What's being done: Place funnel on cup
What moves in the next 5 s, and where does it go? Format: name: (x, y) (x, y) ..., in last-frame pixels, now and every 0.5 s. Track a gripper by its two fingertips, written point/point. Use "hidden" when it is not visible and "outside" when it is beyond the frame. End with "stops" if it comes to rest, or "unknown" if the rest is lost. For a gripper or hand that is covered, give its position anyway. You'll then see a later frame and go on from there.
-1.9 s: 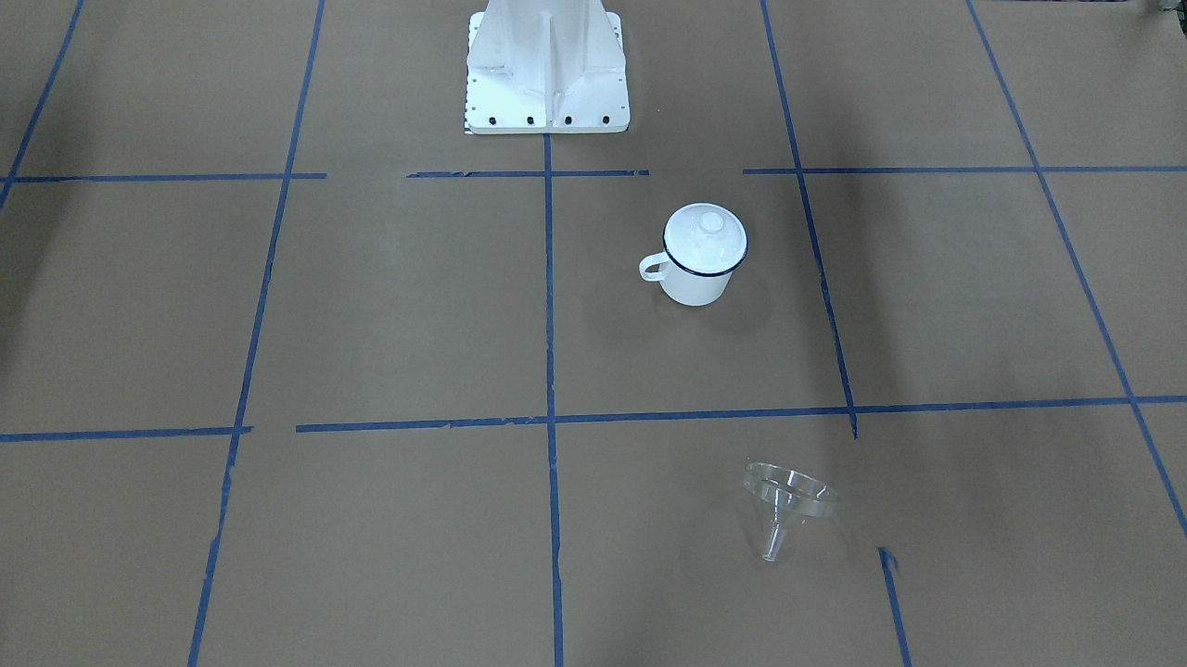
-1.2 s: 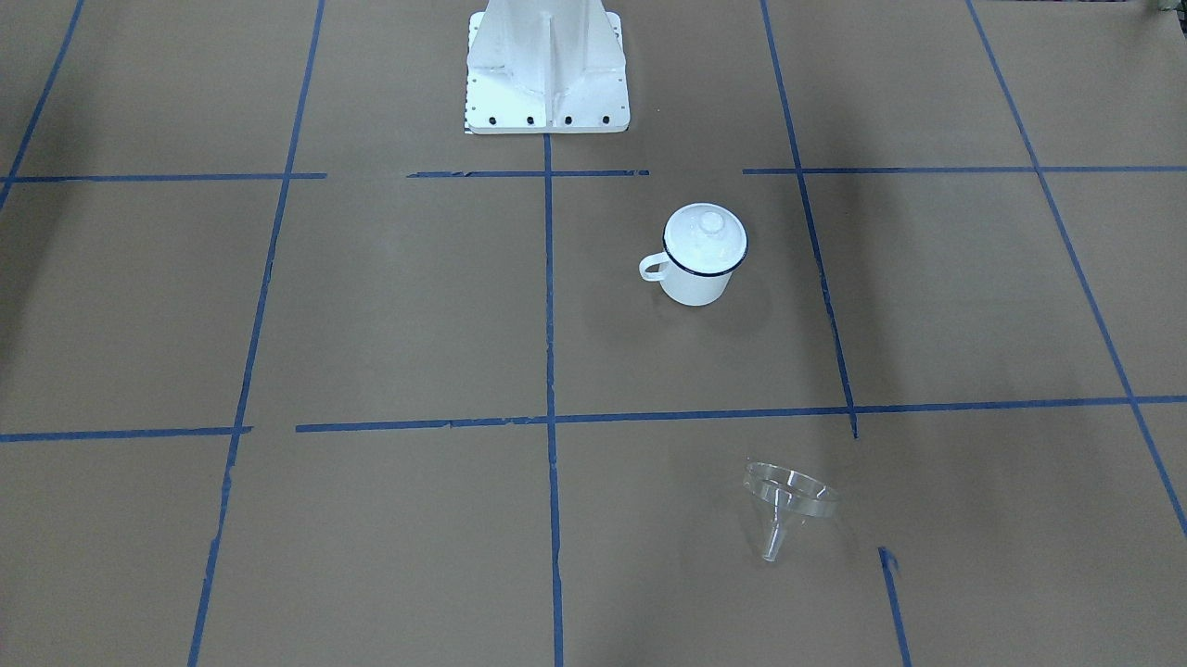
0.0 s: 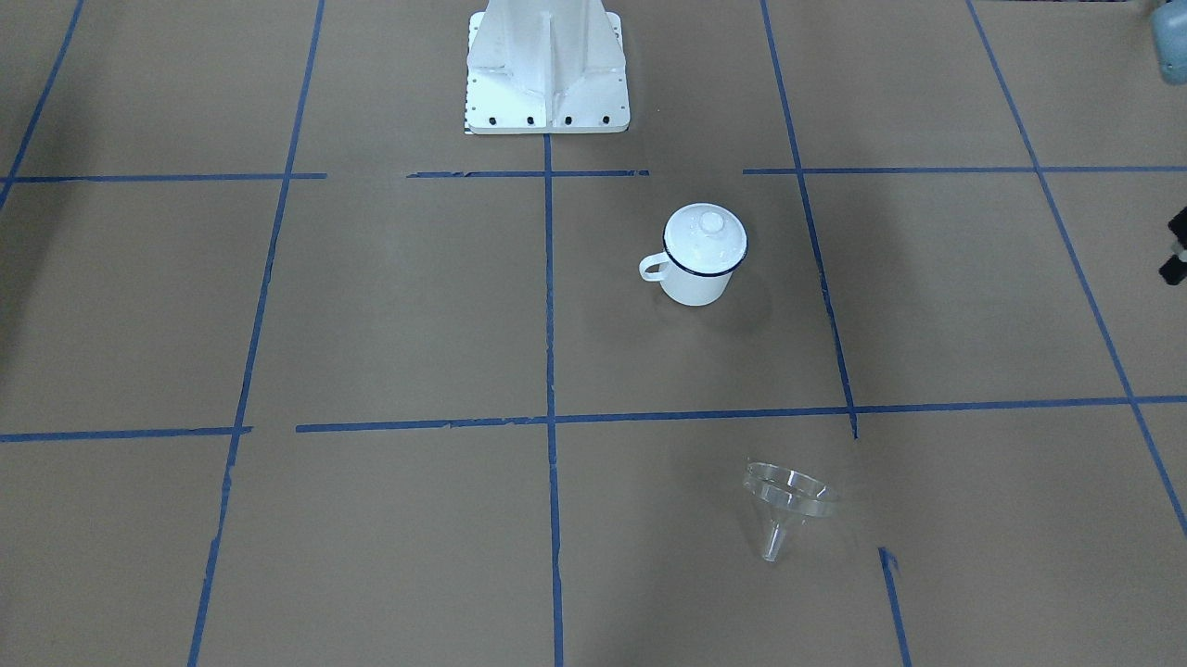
white round lid with knob: (705, 237) (705, 237) (705, 237) (705, 237) (705, 237) (705, 237) (705, 237) (705, 235) (706, 233) (713, 227) (773, 187)
robot's left gripper: outside (1004, 272)/(932, 267) (833, 231)/(769, 232) (767, 214)/(703, 221) (744, 218)/(689, 224) (738, 222)/(689, 228) (732, 225)/(695, 230) (732, 225)/(695, 230) (727, 226)/(700, 230) (735, 212)/(710, 214) (833, 160)/(806, 160)

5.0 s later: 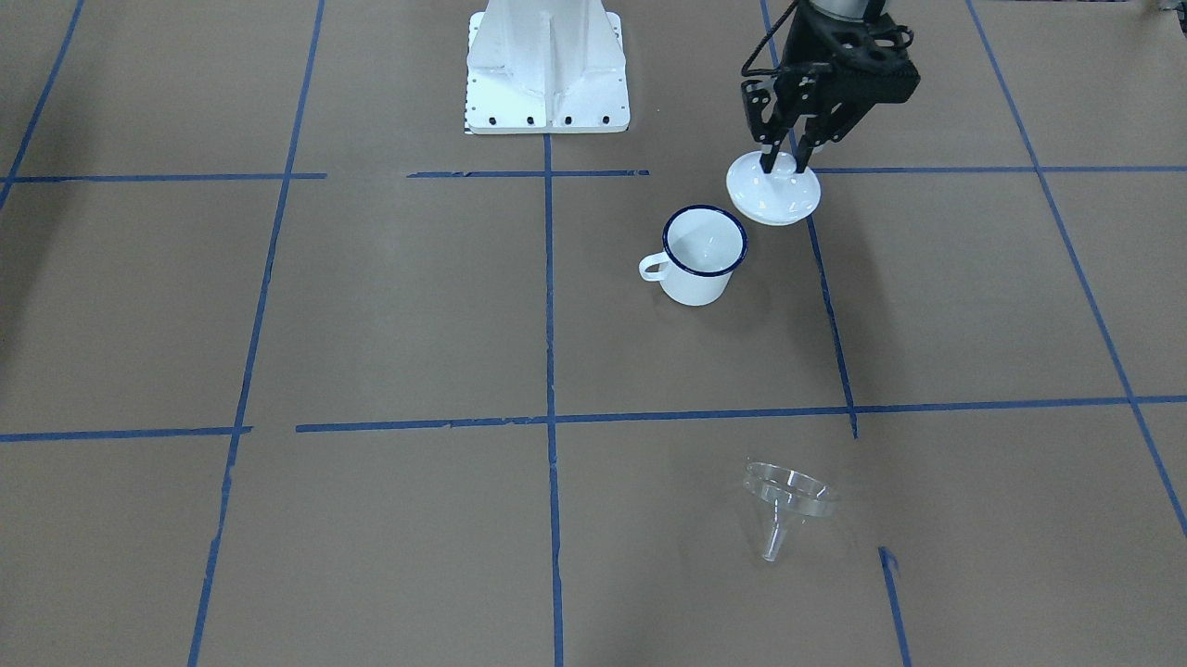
white round lid with knob: (773, 187) (785, 217) (790, 237) stops
robot's left gripper: (833, 160)/(806, 160) (838, 203)/(813, 203) (809, 226)/(787, 226) (805, 228)/(783, 228) (811, 233)/(783, 234) (839, 237)/(780, 239) (808, 297)/(771, 312) (770, 411)/(759, 443) (769, 456)/(763, 488) (797, 490)/(797, 514) (810, 498)/(811, 522)

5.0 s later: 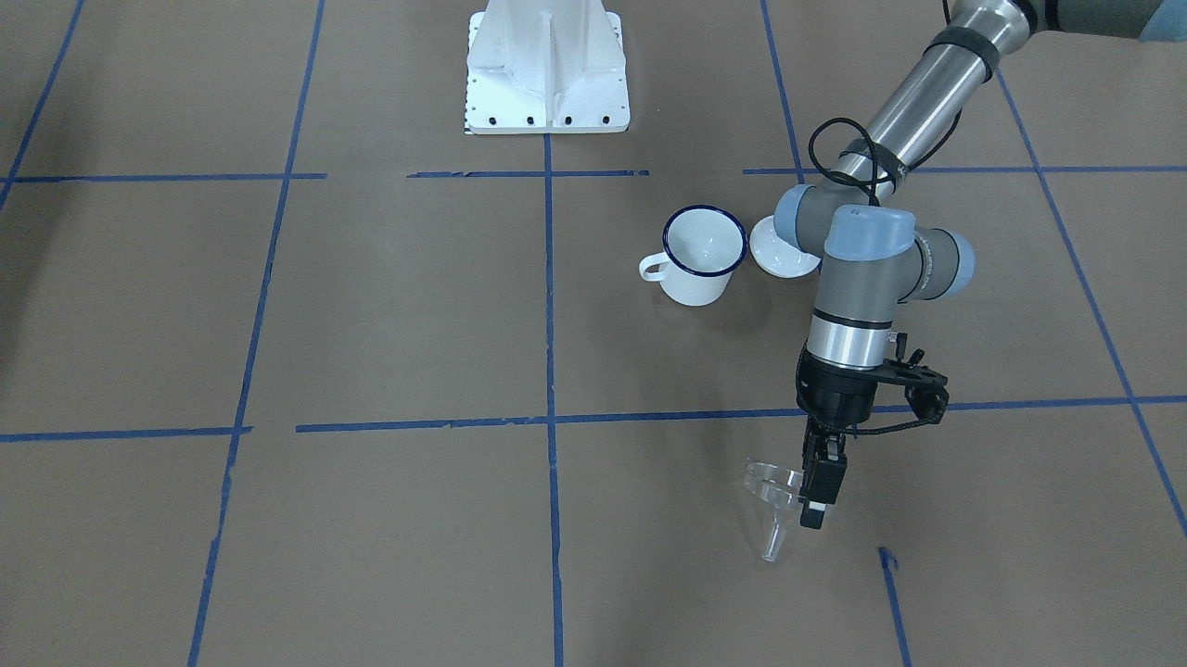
clear funnel: (784, 504) (772, 474) (759, 443) (762, 384) (780, 296) (749, 243) (727, 231) (712, 233) stops
robot's left gripper: (810, 498)/(811, 522) (806, 508)/(807, 515) (779, 489)/(778, 490) (743, 386)/(742, 387) (744, 270)/(741, 271) (713, 238)/(711, 240) (687, 256)/(684, 257) (680, 254)/(677, 255) (680, 249)/(677, 251) (689, 244)/(665, 254) (750, 225)/(683, 236)

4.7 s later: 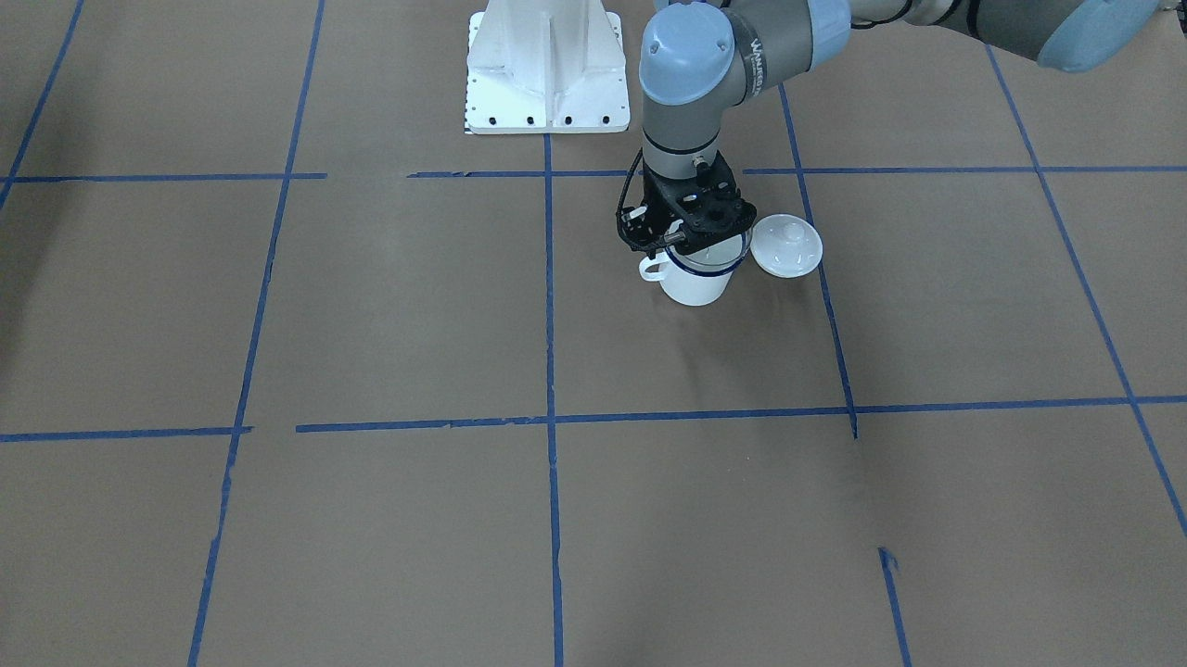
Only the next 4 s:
robot's left gripper: (703, 231)/(654, 250) (830, 242)/(759, 242) (1134, 259)/(1050, 245) outside outside outside stops

